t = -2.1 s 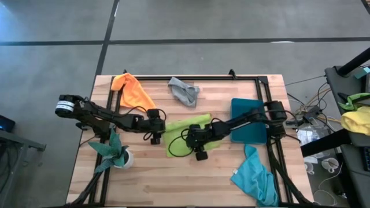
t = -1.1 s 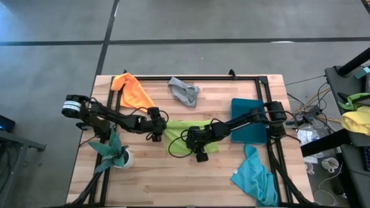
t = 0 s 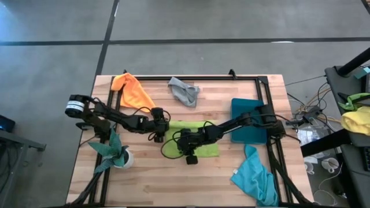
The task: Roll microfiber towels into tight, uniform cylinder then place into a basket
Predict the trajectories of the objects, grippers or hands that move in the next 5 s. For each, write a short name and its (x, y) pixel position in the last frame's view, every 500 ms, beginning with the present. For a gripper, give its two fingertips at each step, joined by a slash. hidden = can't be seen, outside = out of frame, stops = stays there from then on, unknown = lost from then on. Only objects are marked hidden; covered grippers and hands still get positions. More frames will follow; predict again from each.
green microfiber towel: (191, 139) (192, 140) (193, 140) (193, 140) (193, 140) (193, 140) (194, 139) (192, 132) (193, 125) (197, 121) (200, 123)
robot's left gripper: (167, 119)/(168, 127) (167, 119)/(167, 127) (167, 122)/(168, 131) (170, 118)/(173, 124) (170, 120)/(172, 127) (170, 120)/(171, 127) (168, 121)/(169, 127) (167, 123)/(167, 123) (168, 111)/(168, 111) (171, 110)/(171, 110) (175, 114)/(175, 114)
robot's right gripper: (181, 154)/(180, 151) (182, 155)/(182, 152) (185, 146)/(184, 142) (201, 123)/(201, 115) (212, 125)/(211, 118) (211, 124)/(211, 119) (212, 122)/(212, 122) (210, 119)/(210, 119) (212, 107)/(212, 107) (215, 104)/(215, 104) (217, 108)/(217, 108)

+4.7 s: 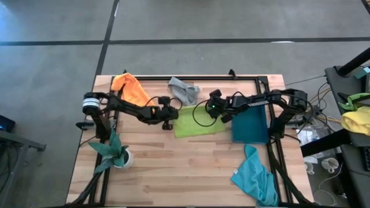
green microfiber towel: (199, 121) (201, 124) (202, 127) (203, 130) (204, 132) (203, 134) (202, 135) (201, 135) (201, 132) (199, 127) (198, 127)
teal plastic basket: (250, 121) (251, 122) (252, 125) (252, 128) (253, 131) (253, 132) (250, 133) stops
robot's left gripper: (173, 110)/(173, 110) (176, 115)/(176, 116) (176, 118)/(176, 118) (178, 123)/(178, 124) (182, 126)/(181, 131) (179, 128)/(178, 133) (179, 124)/(178, 129) (178, 123)/(179, 128) (177, 118)/(177, 119) (176, 109)/(176, 109) (177, 109)/(177, 109)
robot's right gripper: (215, 105)/(215, 105) (217, 109)/(217, 108) (219, 111)/(219, 111) (219, 117)/(219, 116) (221, 121)/(220, 121) (223, 123)/(223, 122) (220, 120)/(220, 119) (221, 121)/(221, 120) (221, 121)/(221, 120) (222, 115)/(222, 115) (222, 120)/(222, 120)

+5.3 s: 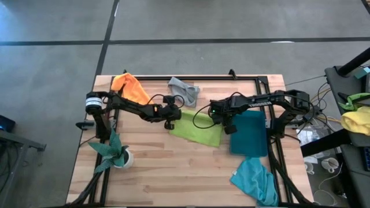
green microfiber towel: (197, 128) (197, 128) (195, 130) (194, 131) (190, 134) (187, 137) (187, 137) (187, 138) (186, 138) stops
robot's left gripper: (176, 109)/(176, 111) (176, 114)/(175, 117) (174, 116)/(173, 119) (170, 122)/(170, 125) (163, 129)/(162, 132) (166, 125)/(166, 129) (166, 126)/(166, 130) (166, 123)/(166, 125) (167, 123)/(167, 123) (166, 124)/(166, 126) (166, 123)/(166, 127)
robot's right gripper: (223, 123)/(222, 119) (220, 127)/(219, 123) (218, 133)/(217, 129) (210, 133)/(211, 129) (201, 149)/(201, 145) (195, 146)/(194, 141) (186, 152)/(185, 148) (188, 155)/(187, 152) (189, 154)/(189, 154) (187, 154)/(187, 151) (180, 155)/(180, 150)

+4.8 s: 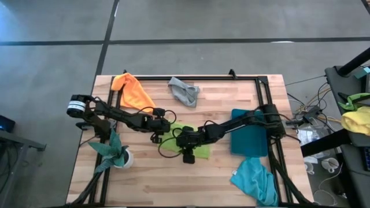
robot's left gripper: (166, 123)/(166, 127) (166, 124)/(166, 127) (167, 122)/(167, 125) (168, 124)/(168, 124) (168, 125)/(168, 127) (167, 124)/(166, 130) (171, 140)/(170, 147) (174, 144)/(173, 151) (173, 145)/(171, 152) stops
robot's right gripper: (179, 152)/(179, 147) (183, 158)/(183, 154) (183, 159)/(183, 156) (184, 162)/(184, 157) (184, 161)/(184, 155) (186, 160)/(186, 153) (202, 155)/(201, 148) (209, 142)/(210, 136) (210, 141)/(211, 133) (209, 136)/(209, 135) (210, 130)/(210, 130)

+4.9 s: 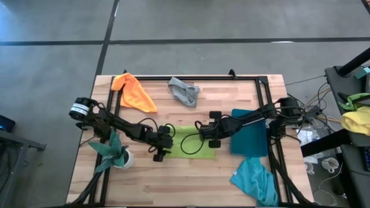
green microfiber towel: (189, 142) (188, 146) (187, 147) (186, 148) stops
robot's left gripper: (171, 145)/(170, 152) (171, 145)/(169, 152) (170, 145)/(169, 152) (169, 144)/(169, 151) (169, 144)/(169, 151) (169, 144)/(169, 151) (169, 143)/(168, 150) (171, 128)/(171, 135) (171, 121)/(171, 128) (169, 126)/(168, 132) (168, 122)/(167, 129)
robot's right gripper: (210, 128)/(210, 128) (208, 136)/(208, 133) (208, 138)/(208, 138) (206, 145)/(206, 142) (205, 148)/(205, 142) (206, 144)/(206, 144) (206, 145)/(206, 145) (202, 147)/(203, 142) (203, 143)/(205, 137) (203, 142)/(206, 136) (206, 143)/(208, 137)

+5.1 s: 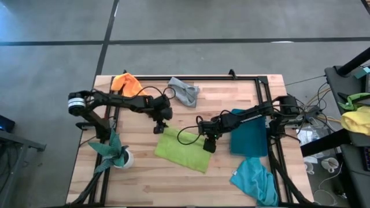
green microfiber towel: (184, 149) (185, 149) (185, 149) (186, 146) (186, 142) (189, 132) (193, 129) (190, 131) (187, 133) (184, 136) (184, 139)
robot's left gripper: (169, 120)/(168, 126) (168, 125)/(166, 131) (164, 129)/(164, 129) (163, 122)/(163, 122) (166, 122)/(166, 122) (170, 114)/(170, 114) (177, 108)/(177, 108) (175, 110)/(175, 110) (172, 113)/(172, 115) (170, 116)/(169, 119) (169, 114)/(169, 117)
robot's right gripper: (206, 143)/(208, 137) (207, 141)/(208, 138) (207, 137)/(207, 137) (206, 130)/(206, 130) (208, 135)/(208, 135) (211, 127)/(211, 127) (212, 129)/(212, 129) (211, 133)/(212, 132) (208, 136)/(209, 135) (207, 142)/(207, 141) (205, 149)/(205, 147)

